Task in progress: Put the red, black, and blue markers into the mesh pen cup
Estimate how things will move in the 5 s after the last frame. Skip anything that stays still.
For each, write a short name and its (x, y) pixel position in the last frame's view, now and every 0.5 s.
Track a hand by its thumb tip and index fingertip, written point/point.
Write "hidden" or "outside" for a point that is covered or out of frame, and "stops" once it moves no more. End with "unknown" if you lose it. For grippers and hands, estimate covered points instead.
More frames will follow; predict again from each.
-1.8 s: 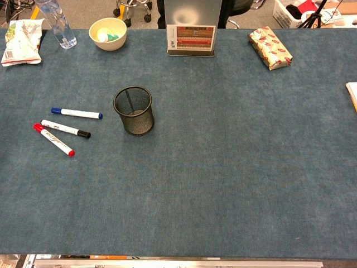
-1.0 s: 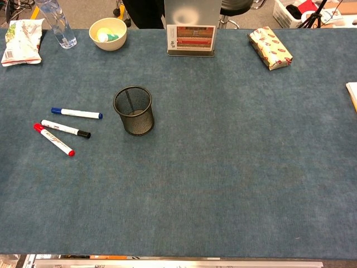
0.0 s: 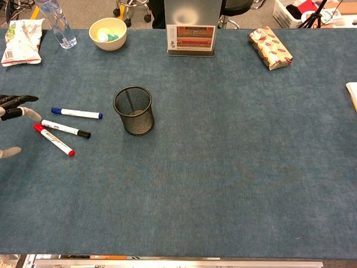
red-capped marker: (54, 140) (54, 140) (54, 140) (54, 140) (54, 140) (54, 140) (52, 141) (51, 143) (53, 138) (59, 115) (64, 85)
left robot hand: (20, 149)/(40, 121) (38, 152)/(55, 135) (46, 151)/(63, 135) (50, 150)/(65, 136) (51, 150)/(64, 137) (52, 150)/(63, 139) (53, 150)/(60, 141) (54, 148)/(58, 142) (55, 143)/(60, 136) (62, 121)/(67, 113) (68, 91)/(71, 81)

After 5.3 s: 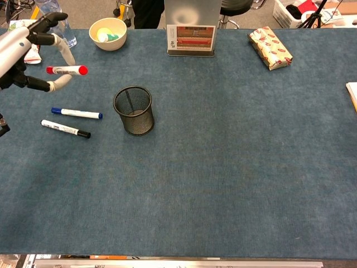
red-capped marker: (67, 70) (64, 46) (77, 59) (95, 63) (107, 69) (120, 75) (129, 81) (145, 107) stops
left robot hand: (71, 76)/(73, 64) (65, 49)/(63, 37) (78, 59)/(75, 48) (95, 63)/(93, 51) (108, 69)/(105, 58) (121, 75)/(120, 65) (129, 81)/(127, 69) (134, 101)/(132, 63) (112, 102)/(113, 66) (81, 108)/(90, 79) (55, 125)/(68, 101)

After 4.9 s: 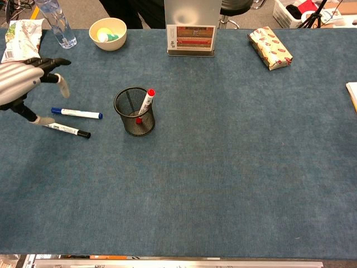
black-capped marker: (66, 129) (66, 129) (66, 129) (66, 129) (65, 129) (64, 129) (62, 132) (65, 129) (66, 100) (80, 66) (94, 54)
left robot hand: (54, 120)/(67, 96) (58, 144)/(72, 123) (70, 141)/(82, 123) (71, 135)/(80, 127) (71, 136)/(79, 128) (69, 137)/(76, 129) (69, 138)/(74, 132) (73, 135)/(77, 129) (76, 107)/(79, 98) (88, 71)/(89, 61) (99, 59)/(98, 48)

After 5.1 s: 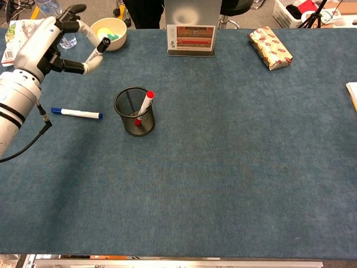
black-capped marker: (97, 53) (112, 65) (119, 63) (126, 59) (133, 67) (140, 79) (142, 94) (139, 104) stops
left robot hand: (101, 58)/(99, 47) (117, 64)/(114, 52) (124, 63)/(120, 51) (130, 57)/(126, 46) (138, 65)/(134, 53) (142, 73)/(141, 58) (139, 77)/(142, 52) (127, 79)/(125, 42) (86, 83)/(93, 64) (72, 105)/(82, 90) (78, 114)/(88, 101)

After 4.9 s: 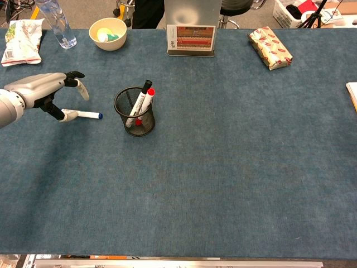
blue-capped marker: (77, 113) (77, 113) (77, 113) (77, 113) (77, 113) (76, 114) (74, 115) (74, 116) (72, 117) (71, 114) (76, 105)
left robot hand: (77, 113)/(88, 99) (83, 119)/(91, 108) (81, 118)/(90, 107) (81, 119)/(90, 108) (80, 118)/(87, 109) (78, 119)/(85, 111) (76, 119)/(82, 112) (76, 120)/(80, 113) (74, 120)/(78, 114) (74, 117)/(77, 111) (78, 109)/(81, 102)

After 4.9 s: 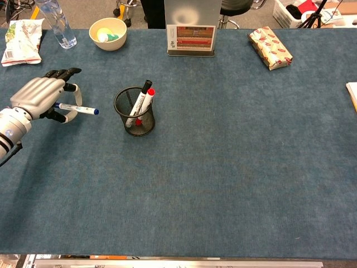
blue-capped marker: (74, 108) (81, 92) (93, 76) (106, 63) (119, 54) (129, 47) (126, 54) (128, 64) (125, 69) (131, 75) (128, 77)
left robot hand: (76, 112)/(79, 106) (84, 96)/(87, 89) (95, 80)/(97, 72) (107, 66)/(108, 57) (120, 57)/(120, 47) (129, 50)/(128, 40) (126, 56)/(124, 47) (128, 66)/(127, 58) (124, 71)/(124, 62) (131, 78)/(131, 68) (128, 79)/(127, 70)

